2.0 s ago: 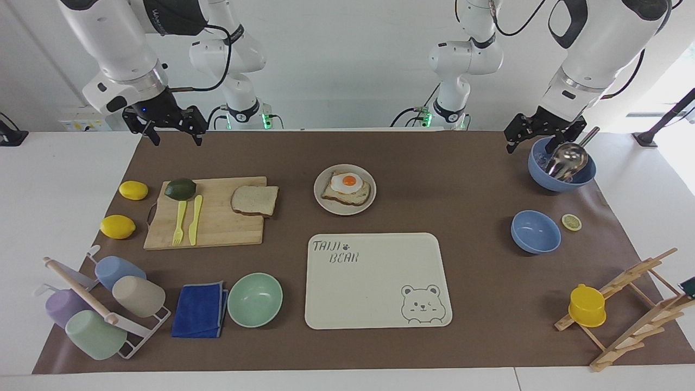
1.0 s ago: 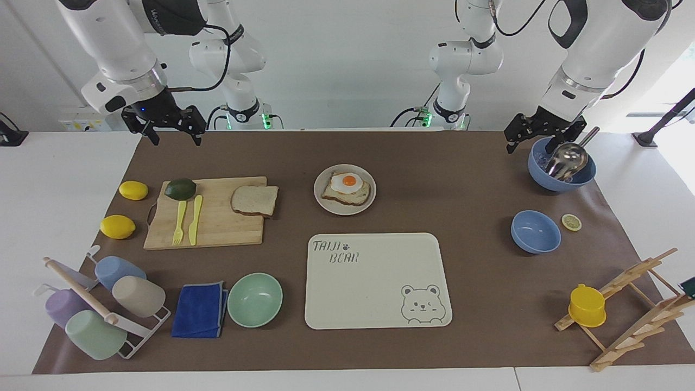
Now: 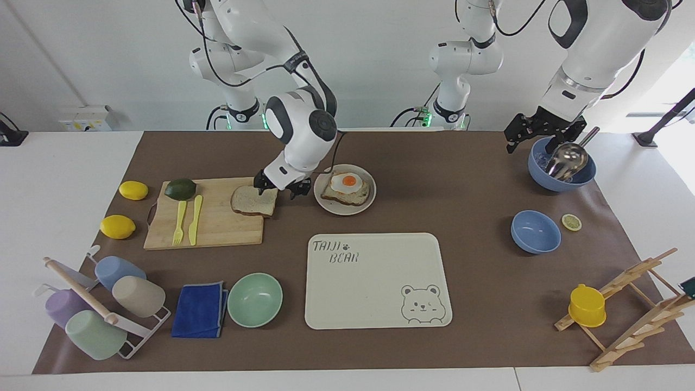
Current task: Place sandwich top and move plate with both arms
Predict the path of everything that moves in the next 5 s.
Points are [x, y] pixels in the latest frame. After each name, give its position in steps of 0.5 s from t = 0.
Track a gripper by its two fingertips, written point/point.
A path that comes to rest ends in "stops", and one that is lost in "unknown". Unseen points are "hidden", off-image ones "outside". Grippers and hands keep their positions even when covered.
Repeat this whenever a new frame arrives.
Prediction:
plain bread slice: [254, 200] [254, 200] [254, 200] [254, 200] [278, 193] [337, 179] [340, 187] [347, 188] stops
robot's left gripper: [512, 150]/[549, 149] [512, 150]/[549, 149] [512, 149]/[549, 148] [512, 149]/[549, 149] [510, 148]/[546, 148] [508, 148]/[544, 147] [506, 147]/[541, 147] [504, 150]/[539, 149] [475, 153]/[506, 155] [419, 162]/[447, 165] [378, 177]/[398, 181]
robot's right gripper: [260, 198]/[288, 202] [261, 199]/[284, 202] [260, 196]/[281, 200] [267, 196]/[275, 197] [305, 180]/[308, 181] [346, 169]/[348, 169] [353, 173]/[357, 173] [343, 167]/[368, 168] [240, 172]/[276, 174] [173, 142]/[211, 144] [163, 144]/[201, 144]

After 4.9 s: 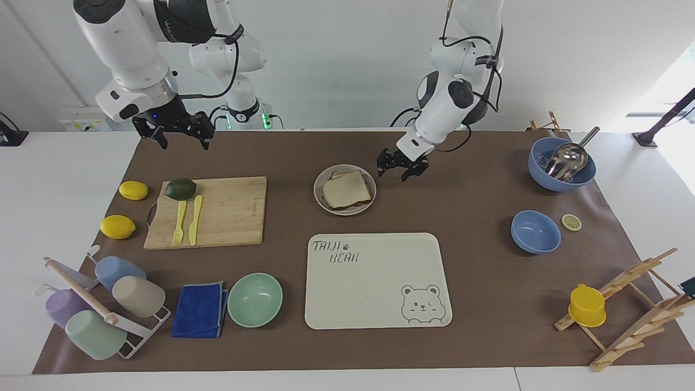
plain bread slice: [346, 189] [346, 189] [346, 189] [346, 189] [346, 190] [365, 196] [387, 230] [394, 267] [392, 277] stops
round beige plate: [345, 190] [345, 190] [345, 190] [345, 190] [345, 190] [363, 196] [383, 227] [391, 265] [390, 274] stops
bread slice with fried egg: [345, 188] [345, 188] [345, 188] [345, 188] [346, 189] [364, 195] [385, 227] [392, 265] [390, 274] stops
robot's left gripper: [381, 175]/[403, 179] [374, 185]/[390, 188] [369, 186]/[383, 188] [372, 188]/[376, 188] [377, 189]/[378, 189] [406, 197]/[407, 197] [424, 248]/[425, 248] [425, 265]/[426, 265] [423, 266]/[441, 266] [489, 230]/[519, 228] [526, 170]/[560, 165]
robot's right gripper: [166, 145]/[204, 146] [152, 142]/[191, 143] [151, 141]/[190, 142] [152, 141]/[190, 142] [152, 141]/[190, 142] [152, 141]/[190, 142] [152, 141]/[190, 142] [151, 141]/[190, 142] [125, 137]/[162, 141] stops

